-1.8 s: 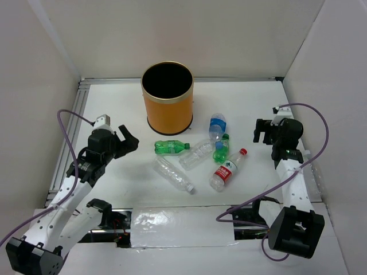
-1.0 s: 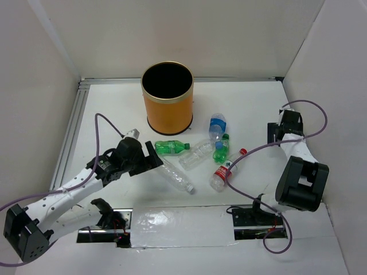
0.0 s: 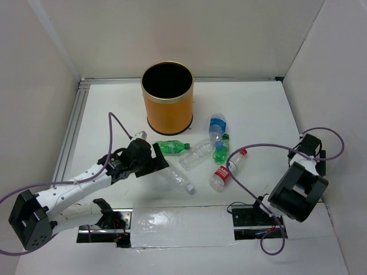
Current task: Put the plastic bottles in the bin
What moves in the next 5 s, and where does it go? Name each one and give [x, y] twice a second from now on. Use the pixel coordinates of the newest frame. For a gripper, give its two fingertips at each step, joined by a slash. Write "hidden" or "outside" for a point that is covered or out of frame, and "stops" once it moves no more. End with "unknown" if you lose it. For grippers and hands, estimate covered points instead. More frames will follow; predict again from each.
clear bottle with blue-white cap: hidden hidden [247, 101] [173, 71] [162, 90] hidden hidden hidden hidden hidden hidden
clear bottle with white cap: [173, 174] [173, 174] [173, 174] [173, 174] [175, 175] [176, 188] [171, 131] [165, 84] [160, 89] [157, 93] [157, 93]
blue-label bottle: [217, 130] [217, 130] [217, 130] [217, 130] [217, 130] [217, 130] [217, 130] [216, 129] [216, 124] [204, 88] [165, 47]
green bottle: [171, 147] [171, 147] [171, 147] [171, 147] [171, 147] [172, 141] stops
robot's left gripper: [151, 170]/[168, 165] [149, 176]/[165, 169] [154, 179]/[169, 171] [158, 182]/[173, 172] [160, 178]/[176, 168] [173, 178]/[179, 174] [171, 126]/[180, 123] [149, 62]/[157, 56] [144, 85]/[165, 78] [156, 164]/[174, 169] [165, 171]/[183, 179]
robot's right gripper: [300, 174]/[322, 175] [306, 174]/[315, 174] [258, 119]/[264, 113] [172, 80]/[174, 71] [173, 81]/[183, 67] [222, 108]/[233, 102] [219, 127]/[231, 128] [216, 131]/[227, 133] [209, 132]/[217, 135] [223, 103]/[226, 102] [165, 65]/[167, 60]

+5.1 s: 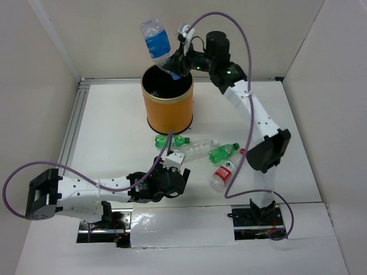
blue-label bottle: [159, 47] [165, 85] stops
clear bottle with white cap: [195, 151] [195, 150] hidden [197, 152] hidden [164, 54] [176, 84] stops
green bottle: [223, 153] [223, 153] [223, 153] [223, 153] [223, 153] [223, 153] [223, 153] [221, 152] [213, 133] [167, 79] [169, 86]
red-label bottle with red cap: [227, 171] [227, 171] [227, 171] [227, 171] [227, 171] [227, 171] [227, 171] [236, 172] [243, 177] stops
robot's left gripper: [165, 170]/[184, 179] [173, 154]/[191, 164] [194, 141]/[206, 155] [195, 145]/[200, 152] [208, 116]/[216, 124] [157, 51]/[169, 50] [154, 59]/[175, 57] [141, 133]/[159, 130] [144, 167]/[156, 156] [151, 164]/[159, 148] [154, 159]/[159, 142]
robot's right gripper: [163, 66]/[166, 61] [170, 74]/[181, 62] [248, 111]/[258, 105] [245, 136]/[255, 129] [241, 149]/[250, 137] [236, 157]/[242, 143] [229, 166]/[227, 146] [222, 163]/[216, 147] [213, 143]/[210, 133] [160, 82]/[161, 67] [170, 83]/[177, 65]

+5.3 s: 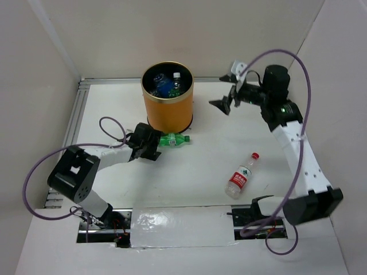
green bottle: [172, 140] [173, 141] [174, 143] [174, 107] [170, 87] [167, 86] stops
red-label bottle with red cap: [241, 176] [241, 176] [241, 176] [241, 176] [241, 176] [239, 178] [238, 179] [234, 175] [226, 113] [218, 66] [200, 70]
robot's left gripper: [160, 152]/[164, 135] [166, 143]/[169, 133] [164, 140]/[171, 131] [165, 68]/[178, 64] [158, 73]/[173, 72] [163, 80]/[185, 82] [175, 118]/[198, 124] [187, 152]/[207, 159] [171, 159]/[191, 162] [150, 162]/[171, 163] [146, 165]/[167, 163]
robot's right gripper: [209, 101]/[218, 79] [229, 162]/[234, 144] [238, 170]/[242, 150] [243, 158]/[253, 147] [254, 141]/[267, 142] [248, 163]/[260, 168] [243, 160]/[251, 163] [237, 157]/[241, 158] [236, 90]/[239, 88] [237, 42]/[241, 37] [191, 42]/[195, 36]

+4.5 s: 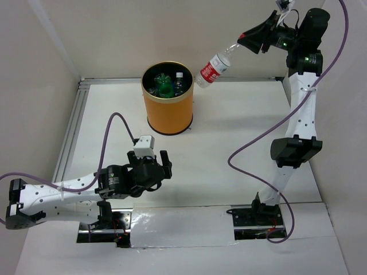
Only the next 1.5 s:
red-label bottle with red cap: [217, 64] [198, 71] [183, 78] [180, 80]
robot's left gripper: [150, 163]/[171, 163] [146, 165]/[167, 163] [143, 168]/[163, 166] [146, 166]/[167, 165]
robot's right gripper: [236, 40]/[240, 35] [190, 43]/[194, 36] [183, 62]/[187, 55] [190, 72]/[204, 57]

